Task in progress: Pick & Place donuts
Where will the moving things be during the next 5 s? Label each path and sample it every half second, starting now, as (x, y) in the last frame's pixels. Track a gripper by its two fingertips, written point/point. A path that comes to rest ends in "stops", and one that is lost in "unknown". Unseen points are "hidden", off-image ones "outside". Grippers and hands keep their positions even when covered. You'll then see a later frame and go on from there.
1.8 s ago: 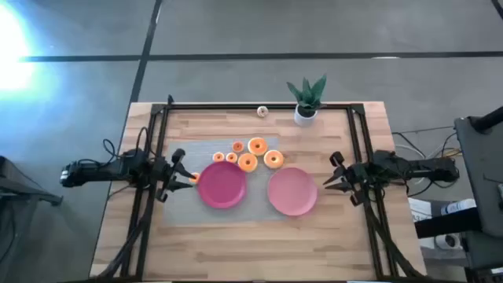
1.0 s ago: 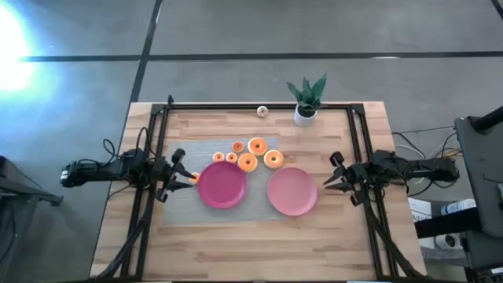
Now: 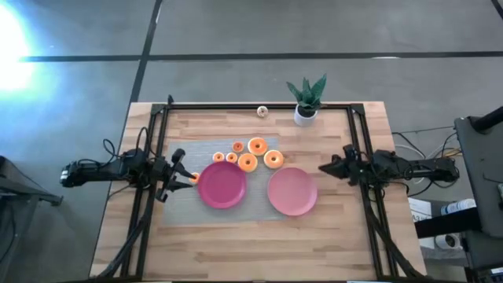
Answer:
robot's left gripper: (198, 182)/(195, 187) (198, 182)/(195, 187) (198, 182)/(195, 187) (198, 182)/(195, 187) (198, 182)/(195, 187) (197, 160)/(196, 165) (179, 125)/(178, 124) (188, 119)/(189, 120) (227, 107)/(231, 107) (242, 106)/(246, 107) (252, 98)/(255, 101)
robot's right gripper: (319, 167)/(318, 167) (314, 151)/(313, 151) (302, 145)/(305, 147) (297, 136)/(301, 137) (291, 137)/(297, 137) (291, 132)/(295, 132) (291, 131)/(295, 131) (289, 135)/(293, 134) (290, 138)/(294, 137) (293, 134)/(297, 134) (295, 132)/(299, 132)

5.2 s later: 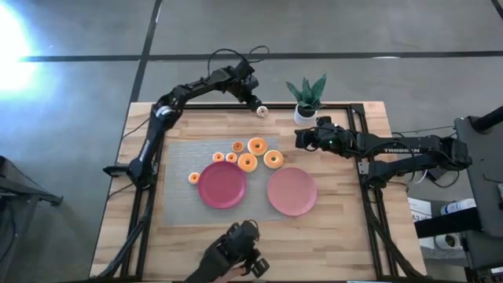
small white sprinkled donut: (263, 112) (263, 112) (263, 112) (262, 111) (262, 110) hidden hidden hidden (211, 172) stops
robot's left gripper: (253, 101)/(256, 104) (259, 99)/(263, 102) (259, 100)/(264, 105) (258, 105)/(262, 110) (262, 108)/(264, 111) (260, 108)/(260, 109) (240, 128)/(240, 128) (216, 166)/(216, 166) (211, 167)/(213, 170) (195, 168)/(197, 174) (192, 170)/(196, 175)

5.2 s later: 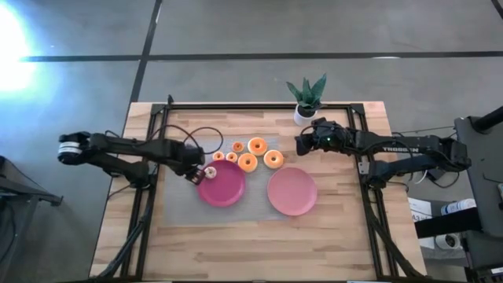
small white sprinkled donut: (210, 172) (211, 173) (216, 174) (219, 175) stops
small blue-iced donut: hidden hidden hidden hidden hidden (212, 155) (228, 143) (235, 138) stops
magenta plate: (221, 183) (222, 184) (226, 185) (229, 186) stops
robot's left gripper: (187, 172)/(192, 175) (187, 172)/(192, 175) (193, 175)/(198, 177) (196, 174)/(201, 176) (199, 176)/(200, 177) (204, 159)/(205, 159) (239, 155)/(239, 155) (223, 130)/(223, 130) (232, 136)/(232, 136) (235, 135)/(235, 135) (237, 136)/(237, 136)
robot's right gripper: (295, 138)/(299, 136) (294, 139)/(298, 137) (294, 139)/(298, 138) (294, 139)/(299, 138) (294, 140)/(299, 138) (292, 141)/(297, 139) (275, 149)/(276, 146) (266, 147)/(267, 149) (248, 141)/(251, 138) (240, 141)/(245, 136) (239, 141)/(243, 137)

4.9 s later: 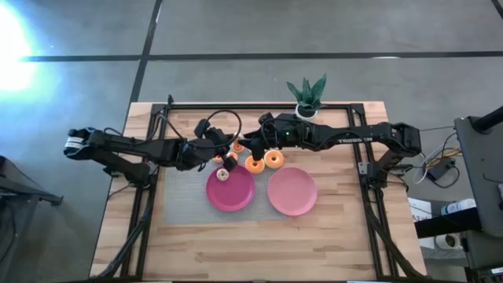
small blue-iced donut: (235, 139) (239, 140) (241, 144) (245, 161) hidden hidden hidden hidden (234, 182) stops
robot's left gripper: (236, 136)/(236, 136) (238, 136)/(240, 138) (224, 137)/(228, 142) (204, 131)/(208, 135) (200, 134)/(204, 138) (200, 136)/(204, 141) (199, 136)/(204, 140) (198, 138)/(202, 142) (196, 147)/(200, 151) stops
robot's right gripper: (239, 142)/(243, 137) (241, 141)/(243, 140) (243, 139)/(243, 139) (244, 167)/(244, 167) (234, 169)/(234, 169) (238, 176)/(237, 176) (234, 186)/(234, 180) (233, 182)/(235, 170) (246, 153)/(249, 144) (238, 142)/(242, 135) (237, 143)/(240, 137)

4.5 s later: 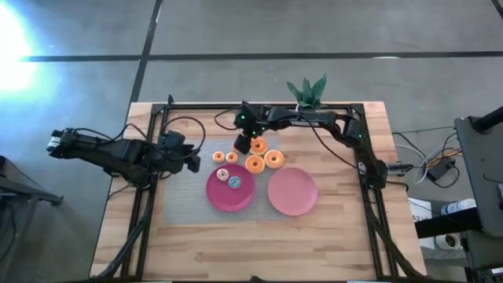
small red-iced donut: (237, 146) hidden hidden hidden hidden (228, 136) hidden (207, 110) (203, 125) (203, 126) (200, 128)
robot's left gripper: (194, 146)/(199, 148) (194, 145)/(199, 147) (194, 145)/(199, 147) (194, 145)/(199, 147) (194, 145)/(199, 147) (194, 145)/(199, 147) (189, 130)/(191, 129) (194, 123)/(193, 122) (209, 128)/(206, 125) (203, 123)/(198, 120) (202, 128)/(197, 125)
robot's right gripper: (238, 142)/(242, 135) (237, 143)/(240, 137) (236, 145)/(239, 139) (239, 148)/(241, 143) (240, 145)/(240, 145) (228, 131)/(228, 131) (220, 107)/(220, 107) (211, 111)/(211, 111) (207, 127)/(207, 127) (209, 125)/(209, 125) (205, 129)/(205, 129)

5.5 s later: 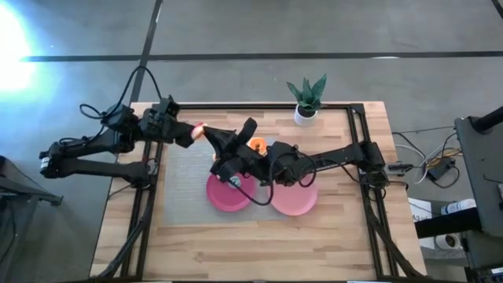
small red-iced donut: (198, 130) (200, 127) (200, 123) (200, 120) (200, 119) (201, 118) (202, 117) stops
robot's left gripper: (201, 131)/(196, 128) (201, 128)/(196, 125) (201, 122)/(196, 119) (199, 115)/(193, 112) (206, 121)/(202, 115) (202, 119)/(198, 113) (202, 116)/(197, 110) (199, 114)/(194, 108) (201, 115)/(195, 109) stops
robot's right gripper: (204, 127)/(204, 127) (204, 122)/(204, 122) (206, 119)/(206, 119) (206, 119)/(206, 119) (205, 119)/(205, 119) (206, 118)/(206, 118) (208, 117)/(208, 116) (208, 116)/(208, 116) stops

